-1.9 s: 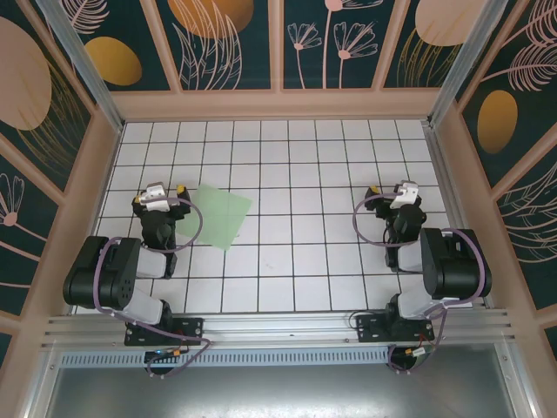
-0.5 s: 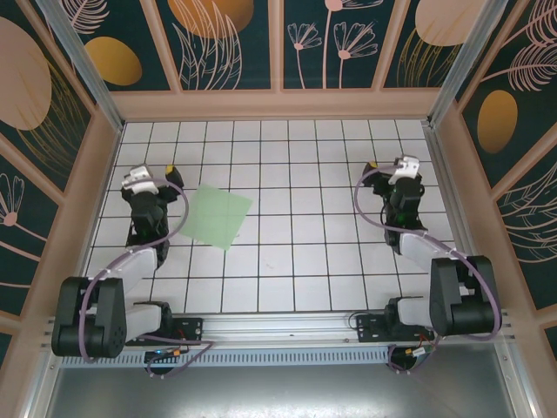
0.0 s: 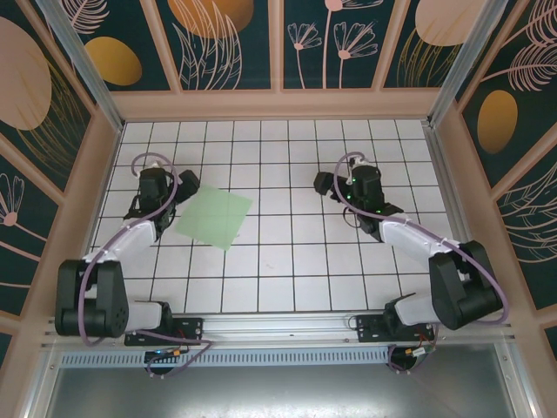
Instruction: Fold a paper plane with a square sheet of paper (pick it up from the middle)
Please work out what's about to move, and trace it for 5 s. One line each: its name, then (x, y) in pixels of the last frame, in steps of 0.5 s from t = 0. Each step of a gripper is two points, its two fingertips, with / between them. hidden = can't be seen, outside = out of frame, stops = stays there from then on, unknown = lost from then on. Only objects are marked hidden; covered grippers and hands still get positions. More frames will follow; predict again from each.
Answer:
light green square paper sheet: (213, 216) (213, 216) (227, 221) (238, 229) (244, 228) (270, 221) (297, 214) (296, 214) (294, 215) (292, 220) (289, 225)
robot's left gripper: (166, 193)/(190, 178) (192, 217)/(213, 202) (208, 228)/(227, 209) (210, 207)/(229, 187) (186, 207)/(208, 187) (185, 206)/(207, 187) (187, 210)/(210, 192) (194, 215)/(216, 198) stops
robot's right gripper: (320, 177)/(345, 184) (301, 193)/(325, 200) (299, 195)/(323, 203) (258, 218)/(278, 221) (228, 236)/(245, 235) (244, 238)/(261, 236) (285, 220)/(305, 220) (284, 202)/(310, 206) (266, 208)/(283, 209) (270, 222)/(292, 220) (276, 219)/(305, 222)

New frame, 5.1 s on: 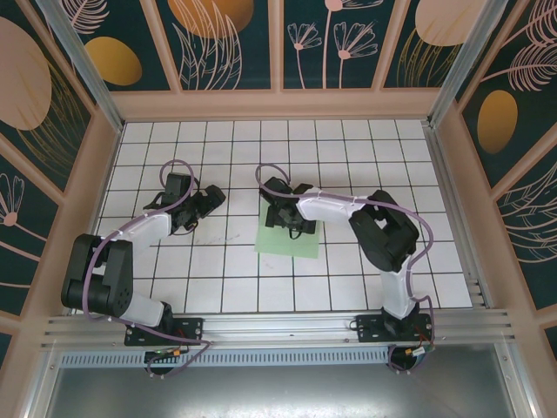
light green square paper sheet: (289, 226) (288, 224) (289, 223) (290, 224) (290, 225) (291, 224) (273, 208) (272, 214) (274, 217) (275, 218) (279, 222)
robot's left gripper: (199, 215)/(220, 198) (200, 216)/(221, 198) (202, 216)/(223, 199) (202, 216)/(223, 199) (202, 216)/(223, 198) (204, 215)/(223, 198) (220, 217)/(233, 201) (237, 212)/(245, 199) (254, 220)/(259, 211) (262, 217)/(265, 212) (268, 214)/(269, 214)
robot's right gripper: (277, 221)/(305, 225) (283, 223)/(304, 226) (284, 220)/(304, 223) (272, 217)/(300, 218) (273, 227)/(301, 229) (283, 230)/(300, 232) (276, 212)/(280, 214) (274, 217)/(280, 220) (277, 219)/(283, 224) (278, 221)/(283, 226) (292, 210)/(305, 221)

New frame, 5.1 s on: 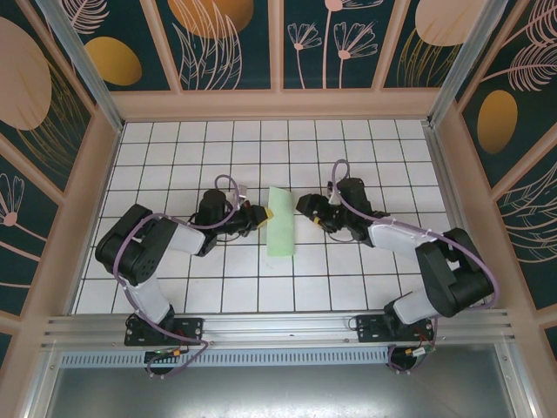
robot's left gripper: (271, 215)/(272, 215) (282, 219)/(283, 218) (274, 222)/(274, 222) (262, 216)/(274, 209) (238, 209)/(262, 199) (247, 204)/(267, 197) (259, 210)/(270, 206) (268, 218)/(273, 215) (270, 220)/(273, 219) stops
robot's right gripper: (297, 207)/(310, 217) (299, 213)/(311, 223) (290, 222)/(300, 228) (292, 226)/(300, 230) (291, 227)/(300, 232) (290, 229)/(301, 233) (290, 230)/(301, 233) (290, 231)/(301, 234) (290, 231)/(301, 234) (290, 231)/(301, 234) (290, 222)/(301, 224)

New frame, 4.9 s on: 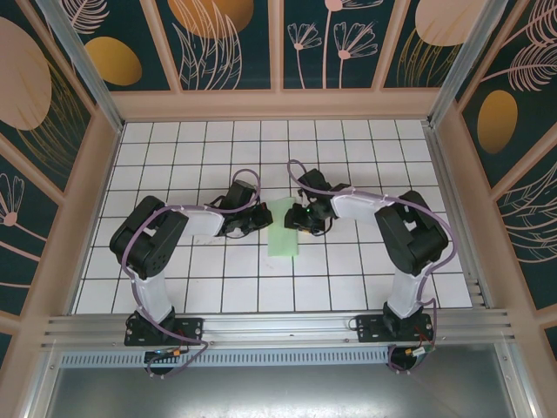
robot's right gripper: (289, 226)/(300, 228) (286, 212)/(296, 215) (287, 208)/(289, 208) (283, 219)/(284, 219) (289, 221)/(290, 221) (289, 221)/(289, 222) (283, 235)/(283, 235) (289, 241)/(290, 241) (285, 234)/(285, 234) (285, 245)/(285, 245) (300, 254)/(301, 254)

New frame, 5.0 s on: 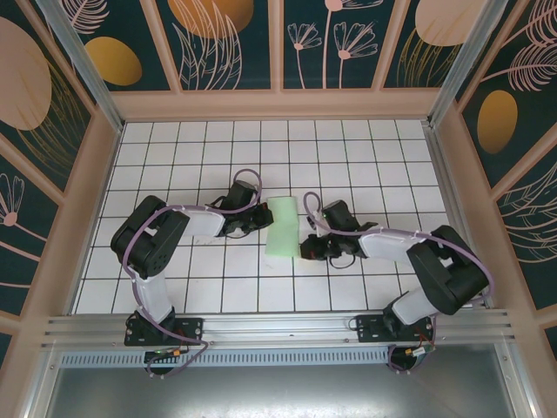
robot's right gripper: (300, 254)/(301, 254) (289, 221)/(289, 221) (288, 208)/(289, 208) (306, 196)/(307, 196) (285, 218)/(286, 218) (301, 210)/(301, 211) (285, 228)/(286, 228) (288, 232)/(289, 232) (295, 243)/(295, 243) (288, 237)/(288, 237) (293, 248)/(294, 248)

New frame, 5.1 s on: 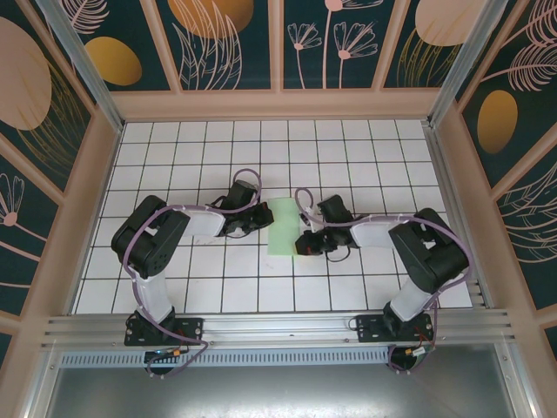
light green square paper sheet: (284, 226) (284, 226) (284, 223) (281, 227) (277, 234) (278, 235) (278, 237) (278, 238) (279, 235) (284, 223) (288, 211)
robot's left gripper: (270, 221)/(270, 221) (271, 217)/(271, 217) (262, 198)/(272, 195) (258, 215)/(263, 213) (275, 242)/(275, 242) (284, 247)/(284, 247) (285, 251)/(285, 251) stops
robot's right gripper: (295, 251)/(296, 251) (302, 238)/(302, 238) (293, 205)/(293, 205) (289, 209)/(290, 209) (286, 218)/(287, 218) (288, 230)/(288, 230) (288, 234)/(288, 234) (285, 237)/(286, 237) (289, 232)/(290, 232) (294, 216)/(295, 216) (303, 199)/(304, 199)

